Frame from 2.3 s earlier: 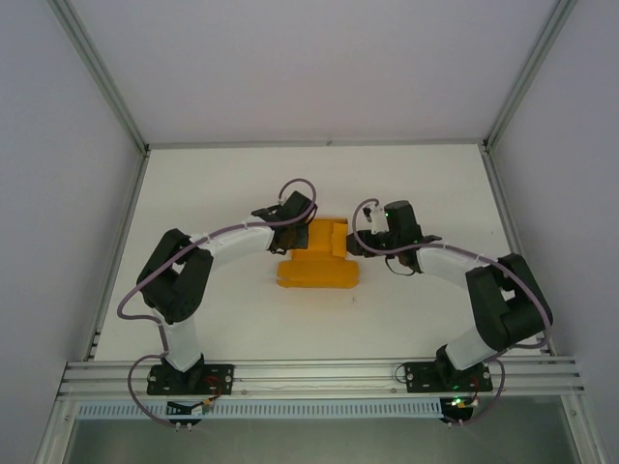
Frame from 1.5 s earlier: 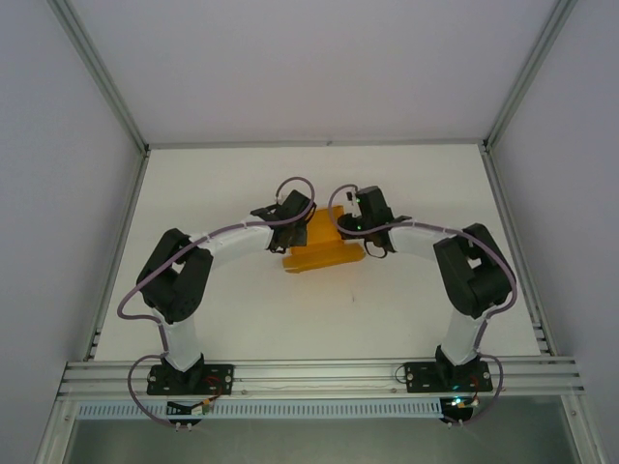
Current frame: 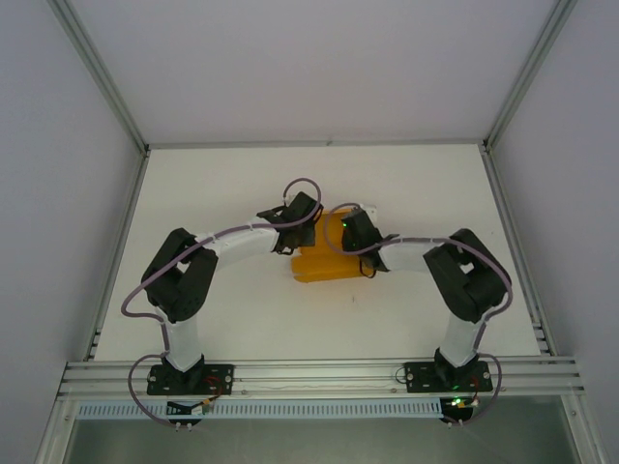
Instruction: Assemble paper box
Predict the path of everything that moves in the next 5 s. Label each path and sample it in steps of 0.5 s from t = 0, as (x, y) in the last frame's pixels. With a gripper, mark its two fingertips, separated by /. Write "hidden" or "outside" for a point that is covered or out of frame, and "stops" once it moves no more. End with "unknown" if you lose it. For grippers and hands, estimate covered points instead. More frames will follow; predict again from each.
orange paper box: (332, 248) (328, 249) (329, 246) (332, 242) (338, 240) (341, 240) (336, 244) (332, 247) (311, 271) (305, 289) (312, 283)
robot's left gripper: (286, 226)/(287, 226) (284, 227)/(285, 227) (285, 228)/(286, 228) (286, 223)/(287, 224) (292, 220)/(293, 220) (294, 219)/(296, 219) (292, 223)/(293, 223) (292, 221)/(293, 222) (295, 229)/(295, 230) (295, 247)/(295, 248) (301, 245)/(301, 247)
robot's right gripper: (353, 232)/(363, 233) (341, 223)/(365, 222) (349, 229)/(364, 229) (355, 221)/(356, 221) (362, 216)/(363, 217) (365, 216)/(366, 216) (358, 223)/(371, 224) (343, 215)/(376, 215) (394, 217)/(430, 227) (397, 235)/(433, 243) (401, 235)/(438, 243)

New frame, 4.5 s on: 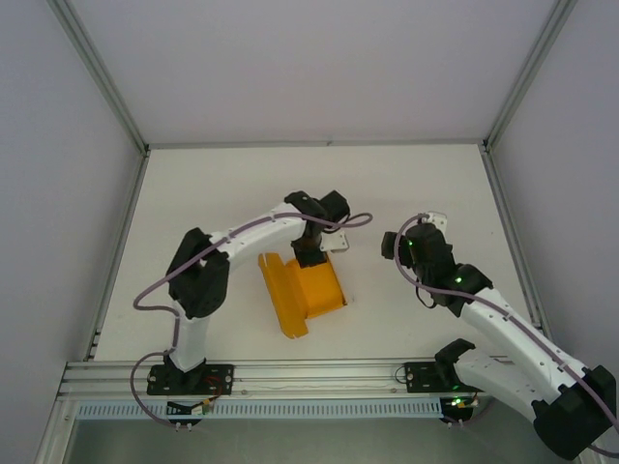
orange paper box: (305, 289) (312, 283) (318, 279) (317, 278) (317, 277) (316, 276) (305, 266) (311, 252) (321, 240) (327, 233) (329, 235)
robot's left gripper: (295, 247)/(295, 249) (301, 245)/(301, 247) (305, 237)/(306, 255) (308, 196)/(323, 229) (195, 217)/(232, 213) (190, 241)/(225, 232) (190, 241)/(226, 232) (189, 241)/(224, 232) (190, 242)/(226, 234) (190, 241)/(225, 233) (197, 242)/(233, 234)
robot's right gripper: (397, 235)/(433, 243) (401, 235)/(438, 243) (402, 234)/(438, 243) (397, 236)/(433, 241) (324, 239)/(332, 213) (317, 255)/(316, 237) (318, 250)/(318, 248) (341, 256)/(342, 254) (356, 252)/(358, 251) (360, 251)/(361, 250) (353, 255)/(363, 253)

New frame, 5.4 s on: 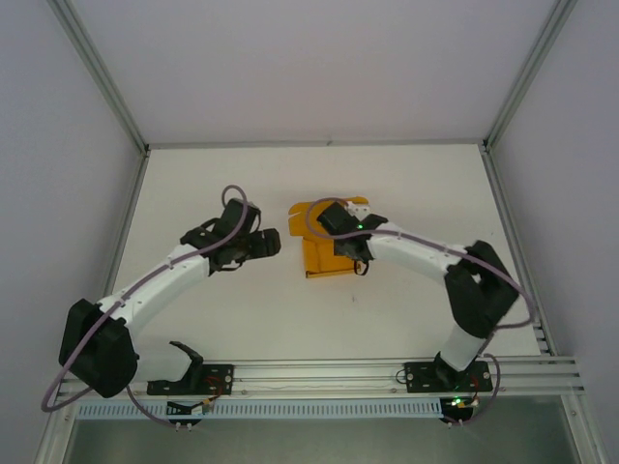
robot's left gripper: (229, 241)/(259, 237) (281, 244)/(304, 244) (289, 248)/(295, 249) (292, 245)/(293, 245) (288, 242)/(289, 242) (288, 242)/(289, 243) (281, 230)/(299, 236) (239, 201)/(275, 212) (271, 203)/(291, 223) (275, 212)/(282, 222) (276, 214)/(277, 214)
robot's right gripper: (348, 241)/(371, 240) (386, 232)/(422, 243) (399, 232)/(434, 246) (401, 232)/(436, 246) (403, 236)/(438, 250) (402, 237)/(437, 251) (393, 240)/(428, 250) (348, 225)/(377, 203) (348, 226)/(357, 206) (355, 222)/(357, 215) (356, 221)/(356, 220)

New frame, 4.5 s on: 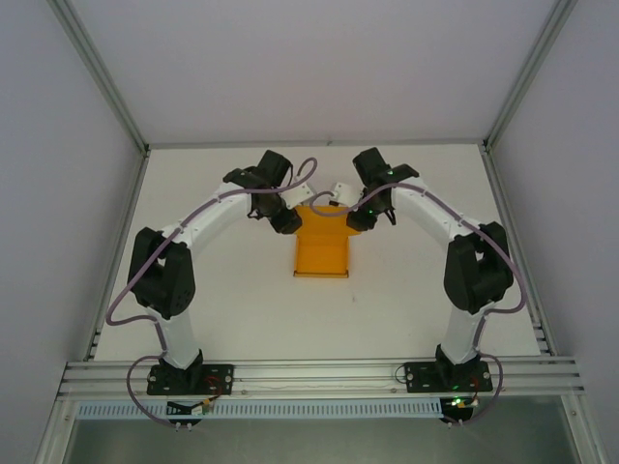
orange paper box: (322, 239) (321, 230) (321, 224) (324, 223) (327, 221) (328, 226) (325, 237) stops
robot's left gripper: (275, 212)/(282, 222) (276, 213)/(277, 214) (283, 196)/(284, 197) (294, 195)/(294, 195) (297, 195)/(297, 195) (296, 214)/(298, 214) (284, 232)/(300, 232) (264, 206)/(298, 201) (276, 232)/(298, 228) (280, 235)/(298, 232) (283, 232)/(295, 229)
robot's right gripper: (355, 222)/(357, 215) (356, 221)/(356, 220) (351, 205)/(352, 204) (354, 197)/(355, 197) (354, 201)/(355, 201) (356, 218)/(357, 218) (354, 230)/(355, 230) (354, 233)/(354, 233) (350, 240)/(352, 240) (342, 253)/(358, 247) (337, 249)/(369, 241)

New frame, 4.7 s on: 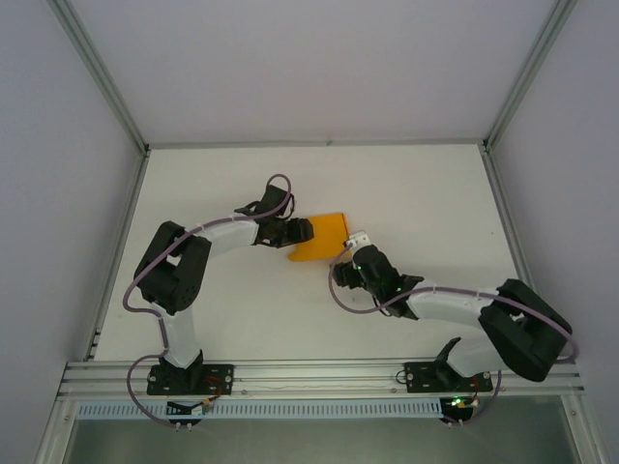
orange paper box: (321, 237) (321, 235) (322, 233) (321, 231) (320, 225) (331, 220) (356, 220) (354, 231) (355, 230) (350, 234) (335, 252)
robot's left gripper: (281, 234)/(297, 231) (284, 231)/(292, 229) (285, 230)/(289, 228) (286, 230)/(290, 228) (283, 230)/(292, 225) (270, 195)/(301, 201) (298, 206)/(321, 239) (308, 210)/(323, 242) (314, 219)/(322, 239) (312, 224)/(317, 238) (297, 245)/(300, 259)
robot's right gripper: (338, 261)/(361, 251) (345, 223)/(376, 223) (342, 223)/(367, 233) (331, 223)/(342, 232) (331, 221)/(337, 227) (346, 204)/(353, 211) (370, 213)/(376, 225) (369, 223)/(374, 237) (370, 223)/(375, 237) (378, 203)/(397, 230) (398, 203)/(429, 203)

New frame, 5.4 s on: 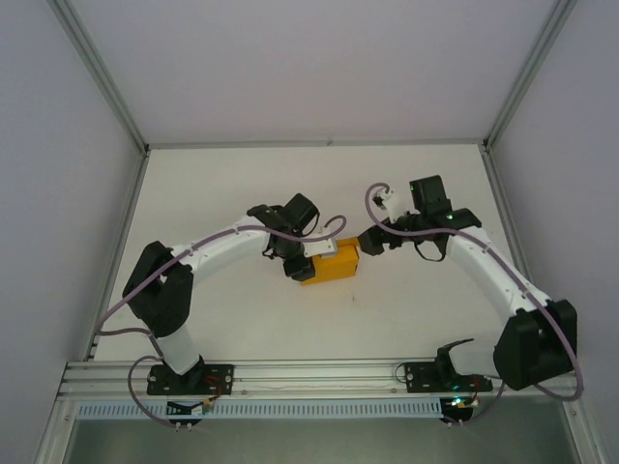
robot's left gripper: (293, 253)/(296, 267) (295, 251)/(298, 264) (294, 251)/(298, 264) (294, 251)/(297, 264) (295, 250)/(299, 262) (293, 239)/(301, 262) (270, 221)/(296, 246) (270, 242)/(279, 248) (274, 247)/(279, 249) (279, 247)/(279, 247) (280, 250)/(280, 250)
robot's right gripper: (362, 238)/(383, 224) (359, 238)/(368, 229) (360, 240)/(363, 237) (360, 238)/(360, 238) (359, 238)/(359, 238) (356, 236)/(356, 236) (354, 238)/(354, 238) (355, 241)/(355, 241) stops

